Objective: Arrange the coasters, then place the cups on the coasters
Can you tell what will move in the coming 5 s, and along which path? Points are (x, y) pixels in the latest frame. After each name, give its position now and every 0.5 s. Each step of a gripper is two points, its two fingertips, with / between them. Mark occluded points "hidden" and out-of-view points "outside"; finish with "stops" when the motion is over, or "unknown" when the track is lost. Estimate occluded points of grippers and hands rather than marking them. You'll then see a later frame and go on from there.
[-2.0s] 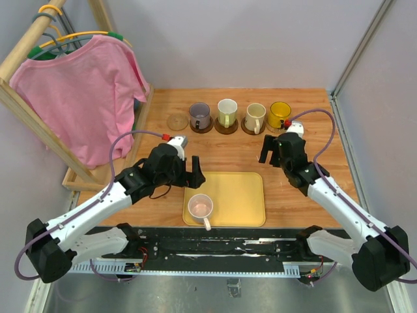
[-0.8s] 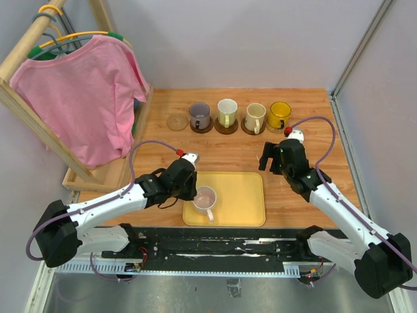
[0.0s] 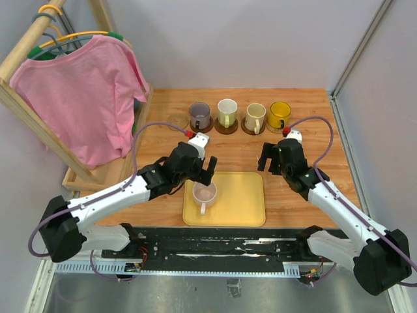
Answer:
pale pink mug: (205, 195) (205, 195) (205, 195) (205, 195) (205, 194) (205, 193) (202, 191) (197, 187) (181, 157) (169, 126) (168, 112)
robot's left gripper: (192, 162)/(214, 172) (189, 191)/(209, 199) (189, 203)/(210, 210) (188, 203)/(206, 210) (184, 201)/(199, 207) (190, 201)/(202, 206) (194, 203)/(198, 205) (190, 201)/(193, 203) (178, 173)/(181, 173) (168, 143)/(172, 143) (168, 128)/(171, 128)
robot's right gripper: (260, 161)/(281, 164) (258, 162)/(278, 164) (258, 163)/(279, 166) (257, 165)/(278, 168) (256, 166)/(277, 169) (256, 166)/(277, 169) (255, 167)/(275, 170) (255, 167)/(275, 170) (257, 169)/(277, 171) (260, 167)/(280, 168) (267, 161)/(287, 163)

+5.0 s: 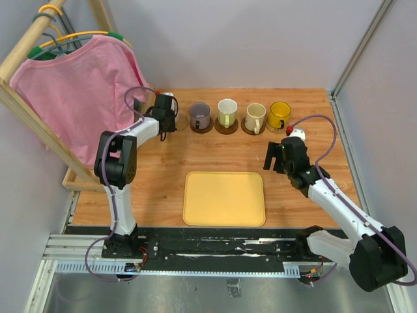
robot's left gripper: (168, 128)/(171, 128) (171, 124)/(175, 124) (173, 126)/(176, 126) (175, 127)/(178, 127) (173, 130)/(176, 131) (172, 131)/(175, 132) (161, 134)/(181, 134) (152, 135)/(174, 135) (146, 139)/(167, 137) (134, 146)/(157, 140) (129, 150)/(151, 142)
robot's right gripper: (267, 160)/(287, 163) (265, 161)/(285, 164) (265, 161)/(285, 164) (264, 161)/(284, 163) (264, 161)/(284, 163) (263, 160)/(283, 163) (263, 161)/(282, 164) (264, 158)/(284, 161) (276, 155)/(297, 159) (304, 148)/(328, 159) (321, 149)/(344, 164)

